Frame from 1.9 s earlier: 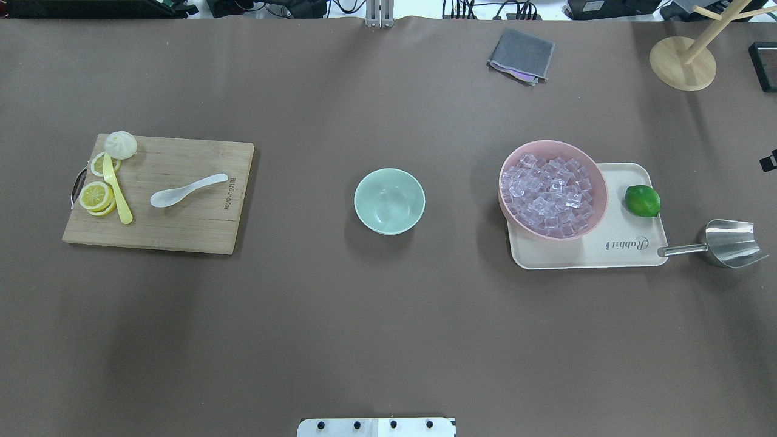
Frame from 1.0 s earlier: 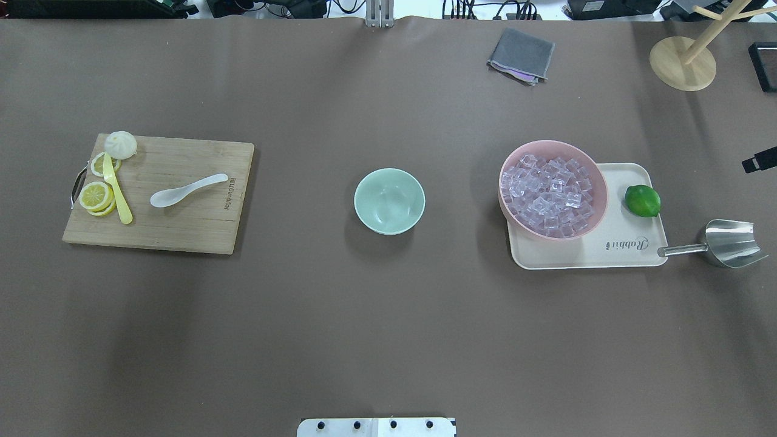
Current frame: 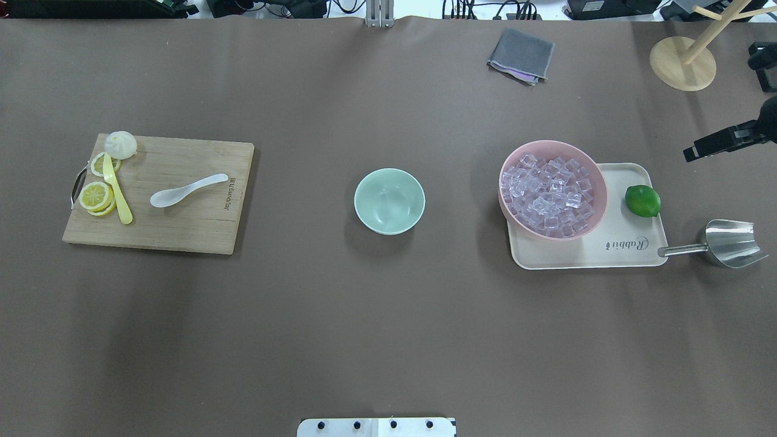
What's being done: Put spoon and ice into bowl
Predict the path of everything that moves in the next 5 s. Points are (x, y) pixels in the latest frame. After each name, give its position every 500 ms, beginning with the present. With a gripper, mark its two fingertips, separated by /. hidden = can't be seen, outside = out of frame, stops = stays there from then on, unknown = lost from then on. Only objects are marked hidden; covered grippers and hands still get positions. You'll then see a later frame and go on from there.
clear ice cube: (540, 202) (540, 202) (540, 202) hidden (540, 202) (540, 202) (540, 202) (537, 196) (517, 166) (486, 149) (411, 174)
robot's left gripper: outside outside outside outside outside outside outside outside outside outside/(23, 127) (102, 127)/(146, 126)
robot's right gripper: (687, 156)/(728, 146) (607, 163)/(648, 151) (534, 206)/(575, 205) (527, 215)/(558, 221) (528, 198)/(557, 207) (525, 195)/(555, 205) (529, 197)/(554, 205) (534, 200)/(547, 204) (527, 171)/(540, 176) (459, 145)/(472, 152) (400, 170)/(413, 176)

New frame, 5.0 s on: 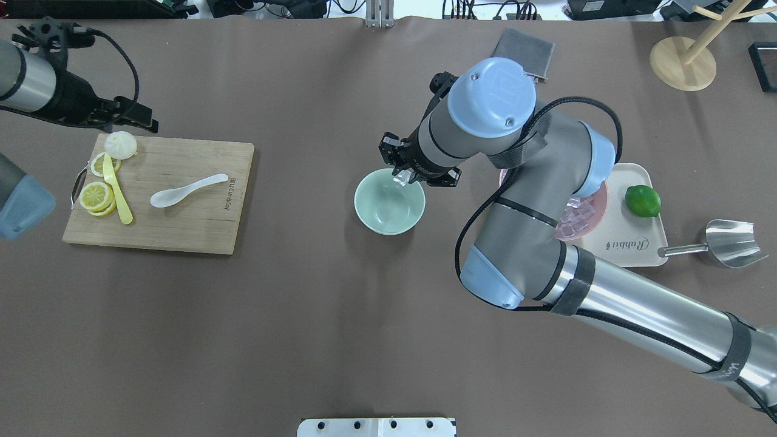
clear ice cube: (403, 177) (393, 216) stops
white ceramic spoon: (187, 191) (187, 191) (187, 191) (187, 191) (187, 191) (187, 191) (213, 187) (282, 184) (365, 181) (390, 187) (391, 190)
robot's left gripper: (107, 127)/(151, 128) (149, 128)/(182, 145) (182, 145)/(207, 167) (188, 155)/(206, 181) (188, 169)/(203, 191) (187, 180)/(199, 198) (209, 184)/(213, 189) (301, 181)/(307, 185) (375, 172)/(382, 176) (383, 169)/(404, 178) (307, 148)/(346, 160)
robot's right gripper: (398, 173)/(411, 179) (380, 184)/(409, 198) (400, 145)/(444, 169) (490, 105)/(536, 133) (539, 103)/(585, 134) (558, 93)/(604, 125) (577, 82)/(623, 115) (623, 80)/(671, 107) (681, 79)/(733, 97) (699, 73)/(753, 91) (699, 76)/(753, 91)

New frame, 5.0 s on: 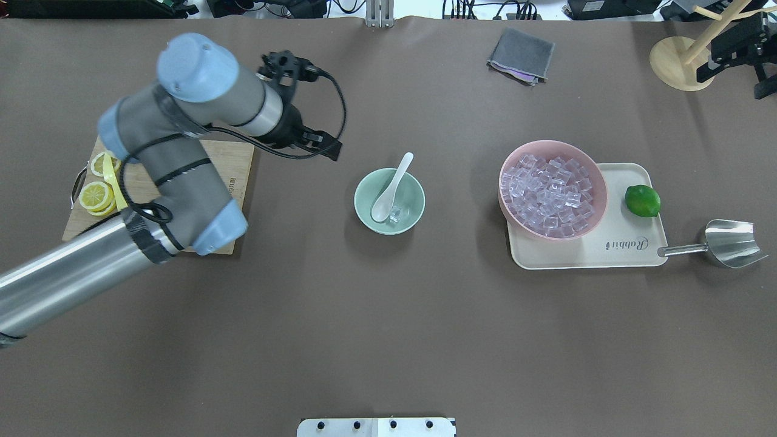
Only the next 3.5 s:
robot's left gripper: (292, 143)/(331, 154) (97, 77)/(139, 92) outside outside outside outside outside outside
robot's right gripper: (700, 78)/(754, 92) (732, 91)/outside outside outside outside outside stops

